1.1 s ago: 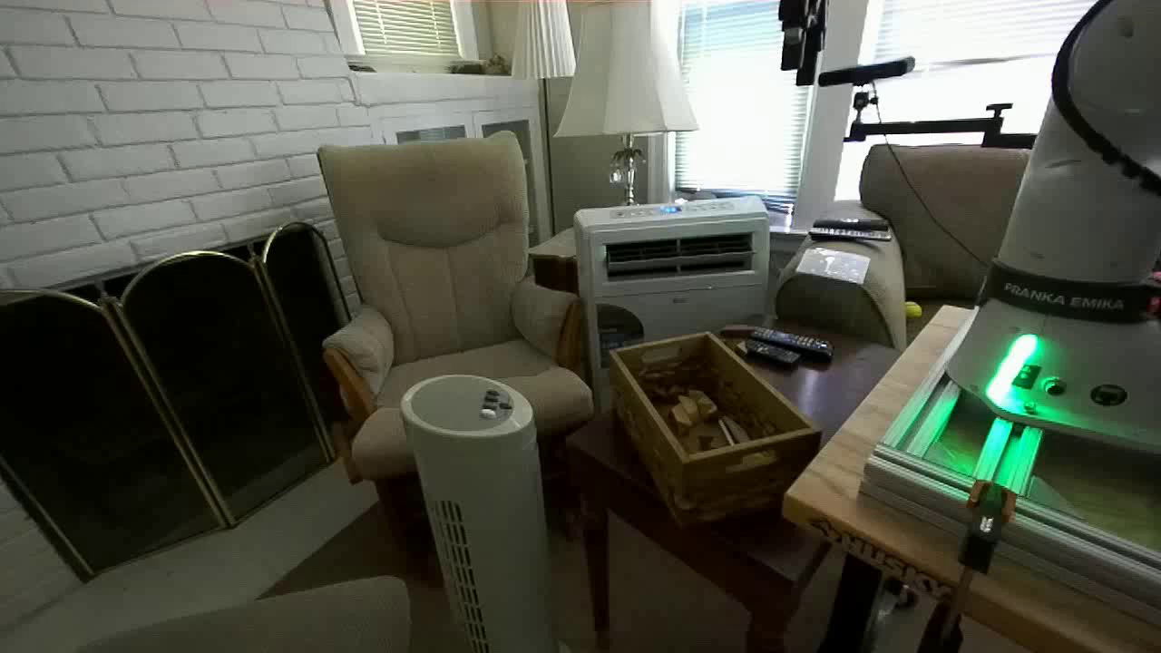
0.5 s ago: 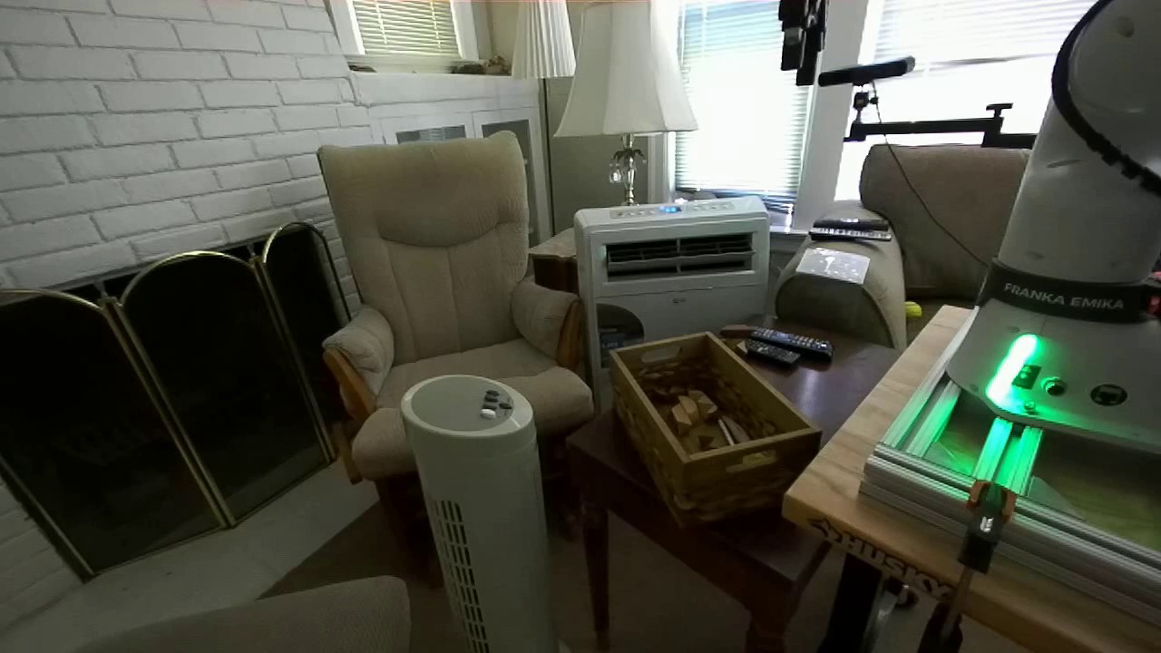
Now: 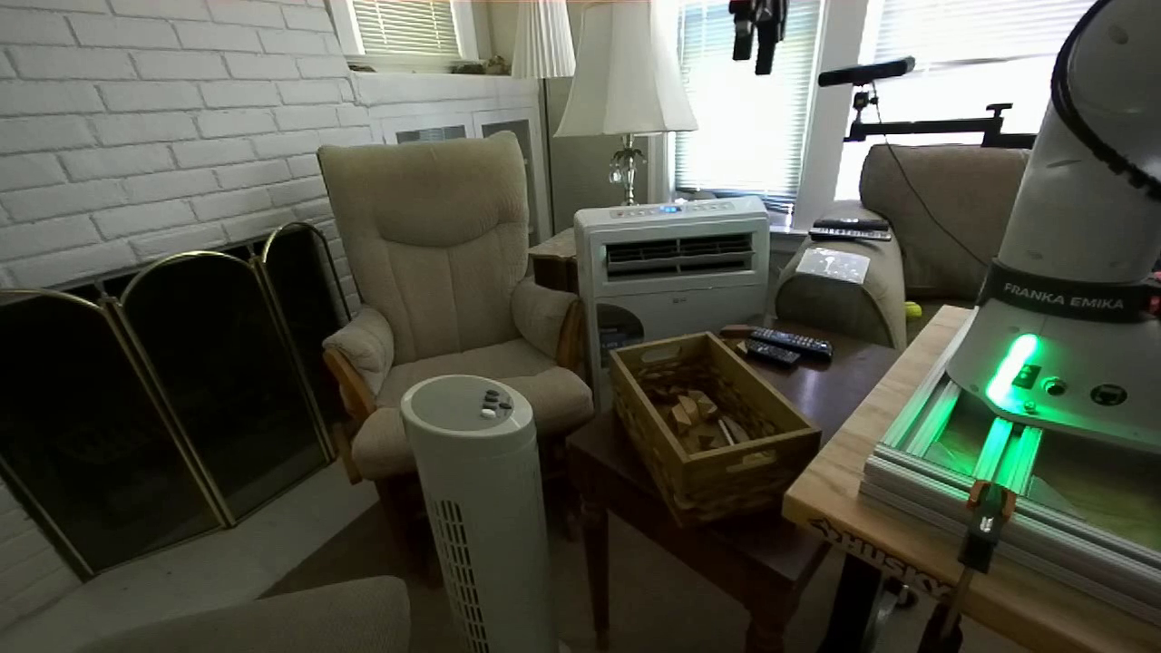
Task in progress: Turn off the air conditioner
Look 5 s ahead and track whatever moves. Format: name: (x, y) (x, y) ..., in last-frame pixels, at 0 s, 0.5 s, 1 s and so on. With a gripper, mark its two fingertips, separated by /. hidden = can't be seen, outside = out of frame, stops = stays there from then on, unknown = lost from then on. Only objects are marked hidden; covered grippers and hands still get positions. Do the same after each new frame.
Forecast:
gripper: (763, 74)/(742, 62) (684, 62)/(647, 48) (635, 64)/(589, 52) (619, 85)/(576, 73) (631, 110)/(590, 104) (638, 132)/(599, 129) (641, 142)/(603, 141) (638, 149)/(602, 148) (622, 172)/(602, 171) (612, 192)/(611, 192) (619, 205)/(618, 205)

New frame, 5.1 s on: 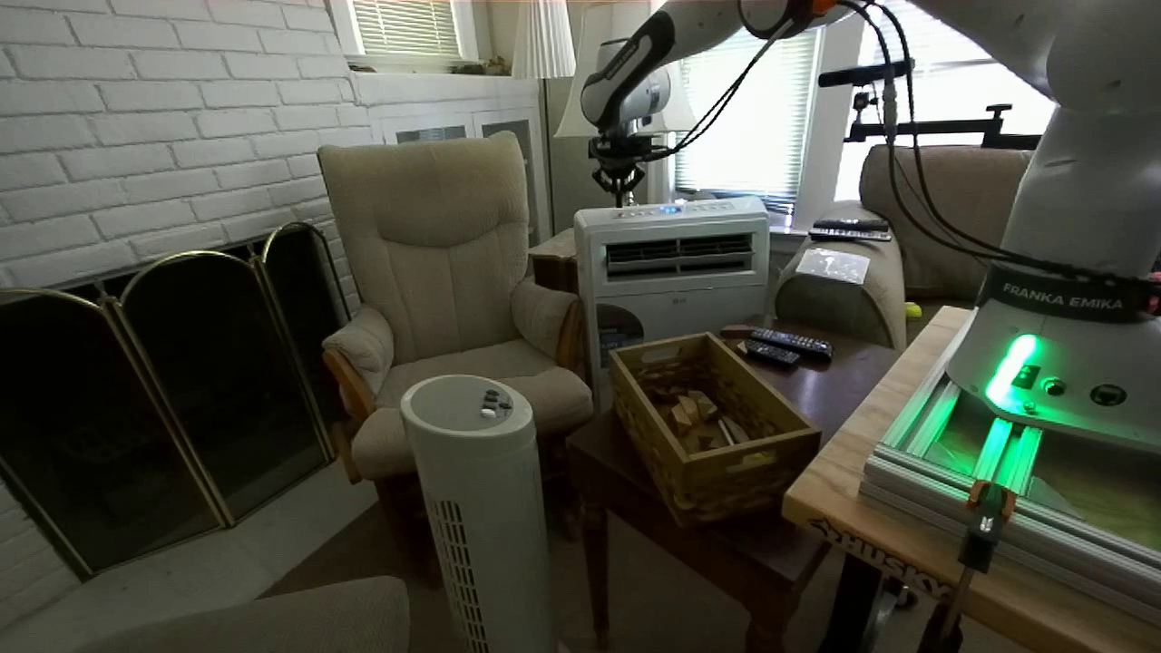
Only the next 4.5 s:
gripper: (620, 205)/(620, 205) (619, 206)/(619, 206) (618, 213)/(618, 213) (621, 214)/(620, 214) (621, 214)/(621, 214) (625, 217)/(625, 217) (620, 206)/(620, 206) (619, 175)/(608, 176) (640, 154)/(611, 160) (657, 146)/(627, 155)

